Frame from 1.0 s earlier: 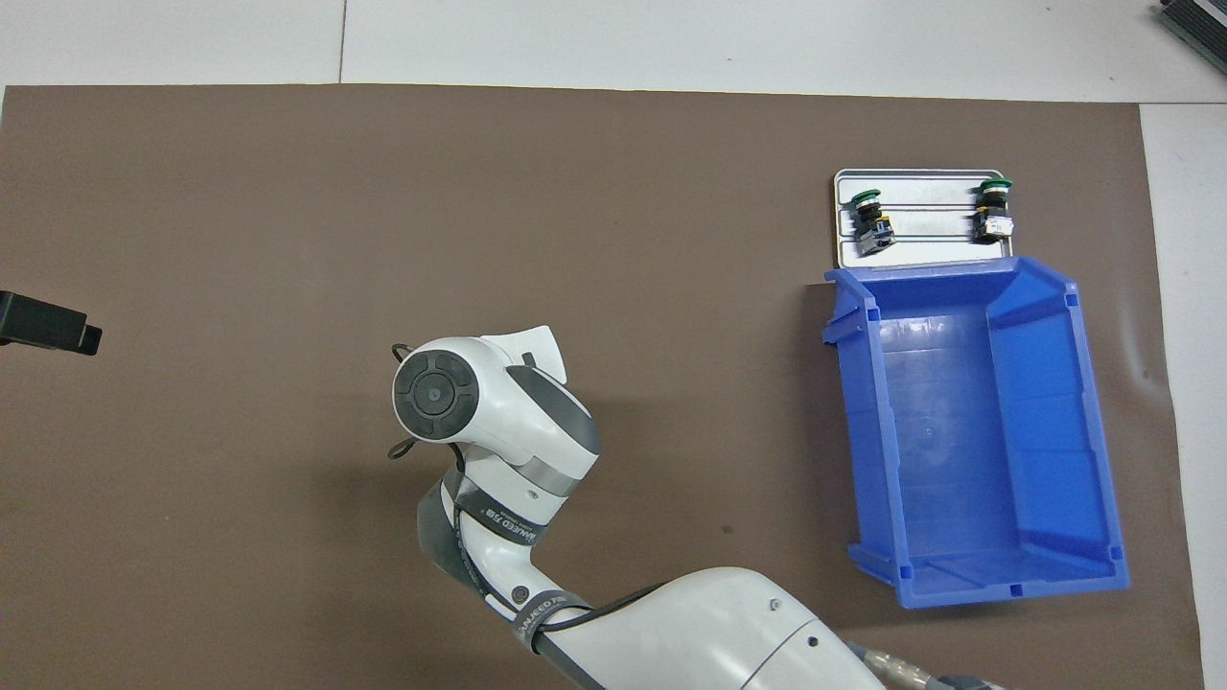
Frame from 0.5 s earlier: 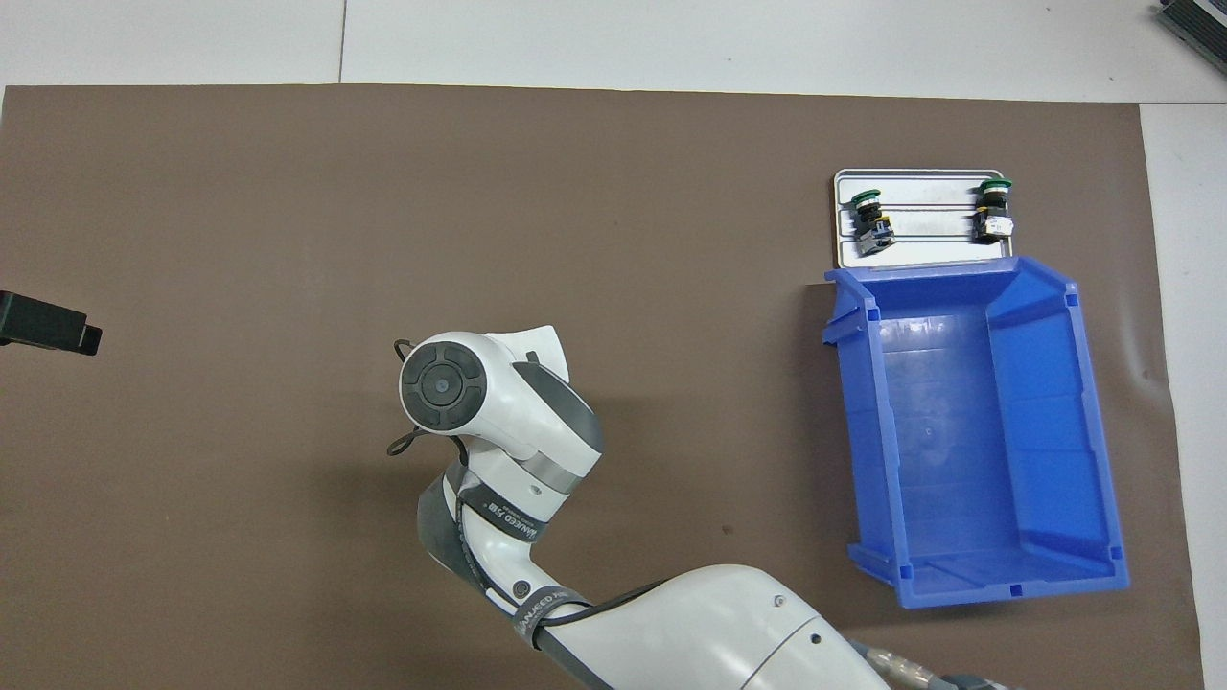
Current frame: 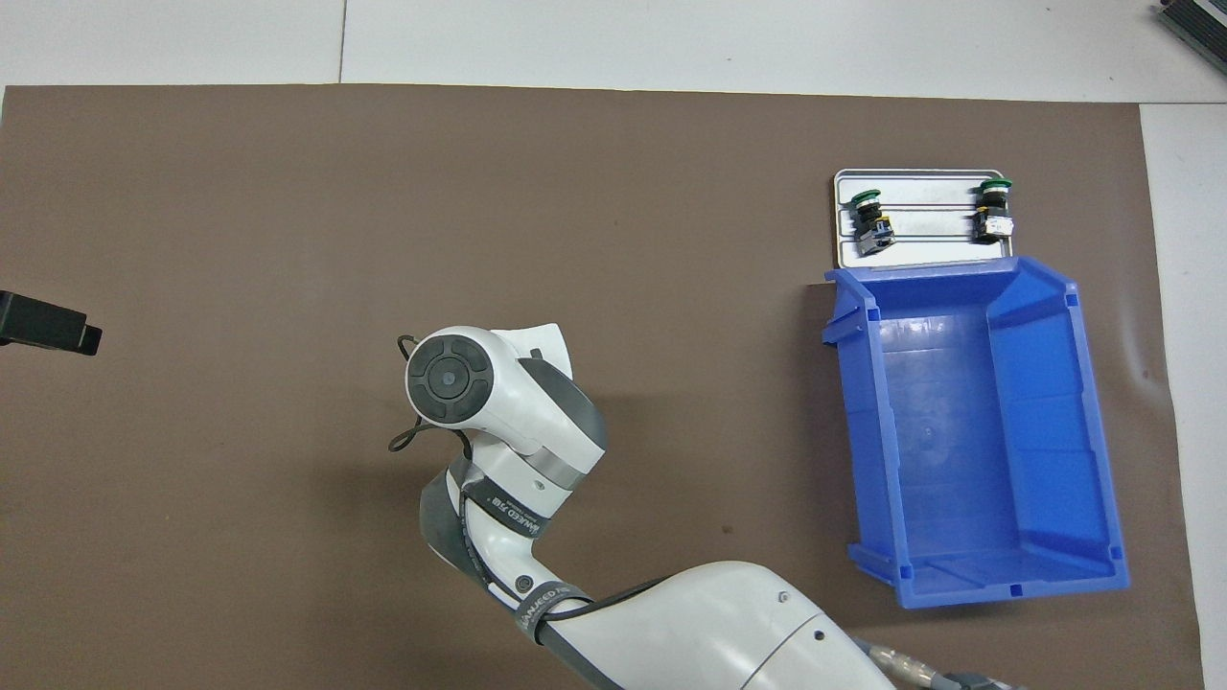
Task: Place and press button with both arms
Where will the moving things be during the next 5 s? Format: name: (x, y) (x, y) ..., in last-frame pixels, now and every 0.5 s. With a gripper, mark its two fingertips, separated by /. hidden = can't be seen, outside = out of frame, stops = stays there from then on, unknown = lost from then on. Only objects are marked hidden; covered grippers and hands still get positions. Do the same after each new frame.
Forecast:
green push button: hidden hidden hidden (704, 256) (871, 260) (962, 263) hidden hidden hidden hidden hidden
robot's right gripper: (524, 380)/(497, 364) (540, 351)/(514, 333) (599, 295)/(570, 275) (768, 247)/(730, 231) (935, 246)/(893, 235) (990, 299)/(951, 291) (994, 332)/(959, 327) (964, 336)/(932, 331) (947, 340)/(916, 336) (942, 344)/(909, 339) (958, 333)/(905, 326)

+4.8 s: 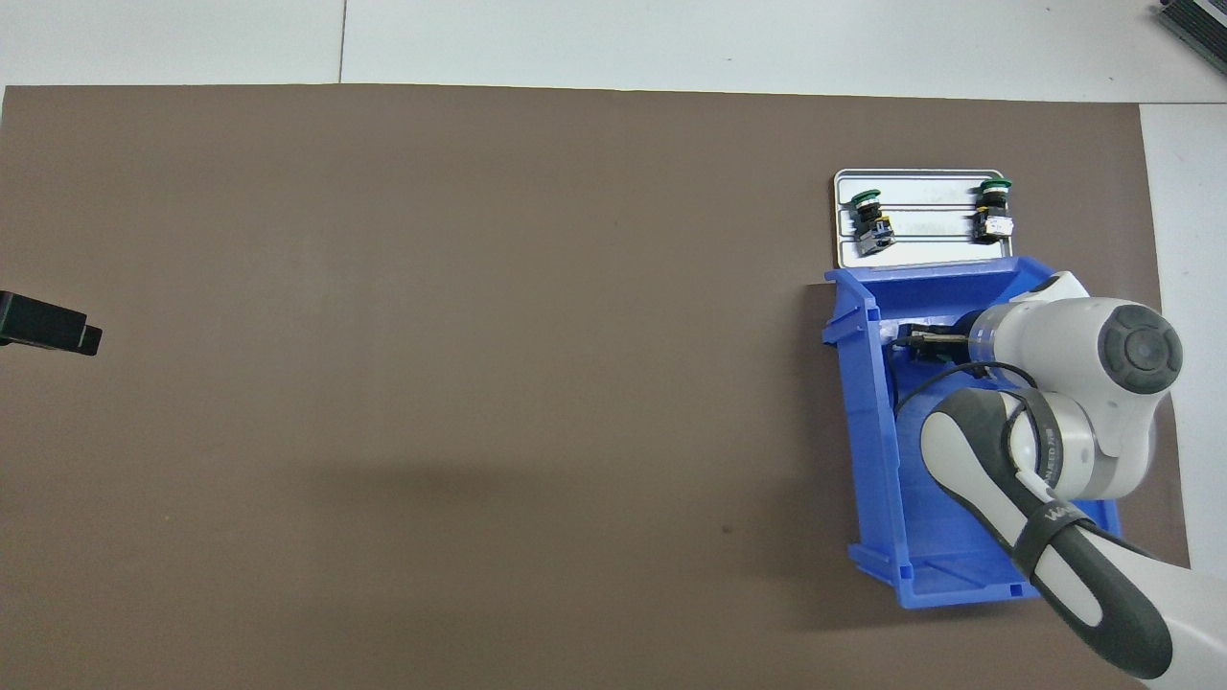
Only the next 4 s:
robot's right gripper: (952, 340)/(903, 334) (972, 321)/(917, 314) (1041, 290)/(973, 281) (1101, 287)/(1020, 276) (1145, 289)/(1045, 277) stops

